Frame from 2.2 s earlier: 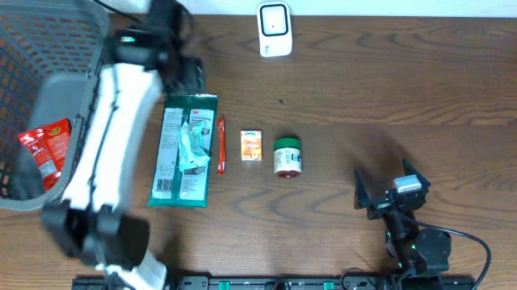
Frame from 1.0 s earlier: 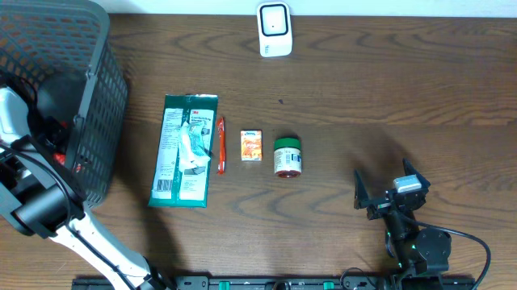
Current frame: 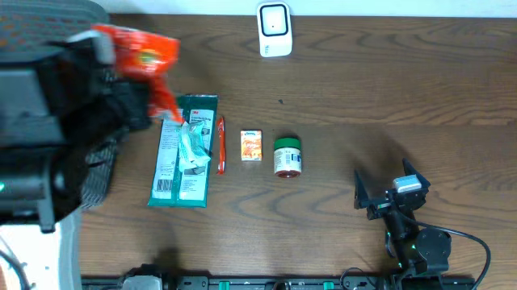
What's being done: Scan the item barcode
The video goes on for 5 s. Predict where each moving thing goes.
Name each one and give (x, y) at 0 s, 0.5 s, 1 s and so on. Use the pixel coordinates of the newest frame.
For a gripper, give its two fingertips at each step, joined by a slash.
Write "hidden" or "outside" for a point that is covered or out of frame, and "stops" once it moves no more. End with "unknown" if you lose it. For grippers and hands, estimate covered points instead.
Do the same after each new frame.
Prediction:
red snack bag: (144, 68) (279, 97) (352, 140) (345, 143) (340, 145) (339, 146) stops
robot's left gripper: (145, 89)/(147, 89) (272, 106)/(273, 106) (345, 143)/(347, 143) (323, 123)/(352, 121) (233, 112)/(235, 112) (169, 110)/(172, 110) (161, 119)/(164, 118) (163, 130)/(185, 124) (124, 130)/(160, 117) stops
robot's right gripper: (356, 170)/(399, 160) (358, 169)/(403, 156) (381, 134)/(431, 119) (375, 131)/(422, 116) (370, 146)/(370, 146) (344, 162)/(344, 162) (324, 114)/(356, 114) (295, 125)/(333, 123) (277, 134)/(309, 133) (270, 146)/(297, 143) (277, 148)/(300, 146)

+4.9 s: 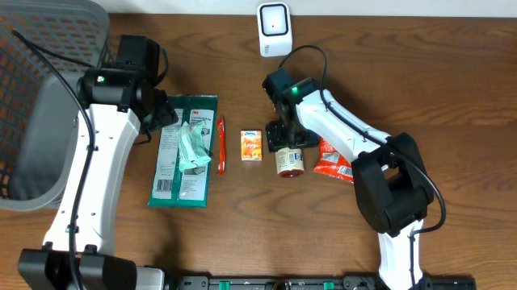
white jar with green lid: (289, 157) (287, 144) (275, 106) (267, 86) (267, 89) (266, 89) (266, 94) (280, 111) (282, 104) stops
robot's right gripper: (275, 149)/(302, 146) (280, 146)/(301, 143) (288, 137)/(305, 134) (265, 104)/(302, 88) (252, 93)/(270, 60) (248, 105)/(257, 74) (253, 102)/(259, 78) (265, 118)/(278, 95) (274, 66)/(308, 56) (270, 78)/(297, 76) (271, 111)/(302, 114)

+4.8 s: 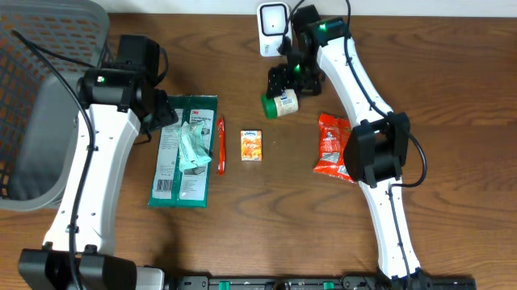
white jar with green lid: (279, 103) (279, 101) (279, 101) (279, 103) (283, 114) (286, 132) (274, 129) (281, 142) stops
robot's right gripper: (269, 98)/(295, 99) (277, 109)/(310, 106) (255, 95)/(286, 76) (255, 104)/(279, 86) (268, 116)/(285, 104) (276, 133)/(296, 123) (265, 130)/(286, 120) (273, 142)/(295, 132) (267, 142)/(303, 126) (278, 124)/(319, 124) (268, 139)/(300, 143)

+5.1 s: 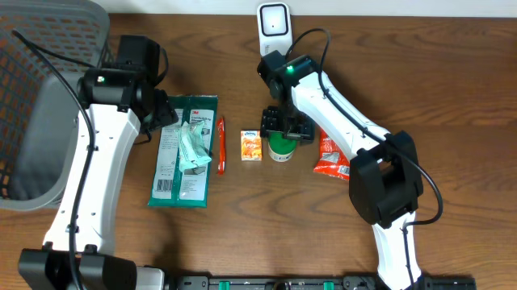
white jar with green lid: (282, 143) (284, 146) (290, 146) (290, 146) (288, 147) (288, 147) (288, 147) (284, 117) (280, 75) (276, 34) (274, 18)
robot's right gripper: (269, 140)/(299, 144) (273, 145)/(295, 142) (281, 149)/(314, 133) (279, 145)/(309, 136) (276, 145)/(307, 136) (270, 147)/(304, 138) (272, 155)/(298, 149) (274, 149)/(295, 143) (270, 84)/(294, 77) (261, 37)/(284, 33) (263, 6)/(285, 3)

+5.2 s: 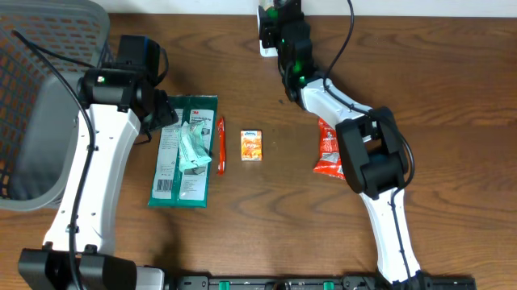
red snack bag: (337, 148) (337, 148) (337, 148) (337, 148) (337, 148) (337, 148) (337, 148) (337, 148) (335, 149) (327, 152) (321, 158)
white jar with green lid: (273, 14) (279, 13) (301, 14) (377, 57) (433, 116) (437, 127) (440, 135) stops
robot's left gripper: (123, 130)/(159, 117) (123, 130)/(159, 117) (123, 130)/(159, 117) (123, 130)/(159, 117) (123, 130)/(159, 117) (123, 130)/(159, 117) (123, 130)/(159, 117) (123, 130)/(159, 117) (127, 124)/(167, 109) (232, 125)/(250, 123) (279, 143)/(291, 144)
robot's right gripper: (263, 8)/(284, 5) (267, 16)/(287, 13) outside (374, 74)/(401, 77) (428, 114)/(449, 126) (422, 123)/(456, 145) (411, 103)/(413, 104) (326, 144)/(326, 144) (332, 129)/(332, 129) (340, 154)/(340, 154) (321, 159)/(332, 161)

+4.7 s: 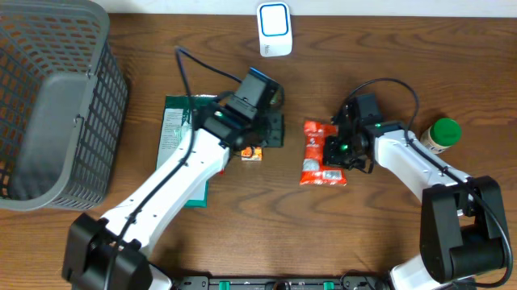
red snack bag: (323, 154) (320, 161) (318, 164) (318, 161) (317, 139) (300, 87) (257, 51) (238, 20) (249, 3) (270, 5) (270, 10)
robot's left gripper: (264, 130)/(281, 131) (287, 155)/(298, 156) (297, 169)/(308, 170) (299, 171)/(304, 171) (278, 139)/(299, 139) (147, 108)/(188, 103) (111, 132)/(156, 120) (109, 136)/(155, 125) stops
robot's right gripper: (323, 160)/(323, 160) (334, 155)/(345, 158) (326, 162)/(336, 164) (323, 167)/(324, 168) (326, 147)/(326, 147) (306, 85)/(306, 85) (264, 56)/(264, 56) (254, 37)/(254, 37) outside (264, 4)/(264, 4) (259, 19)/(259, 19)

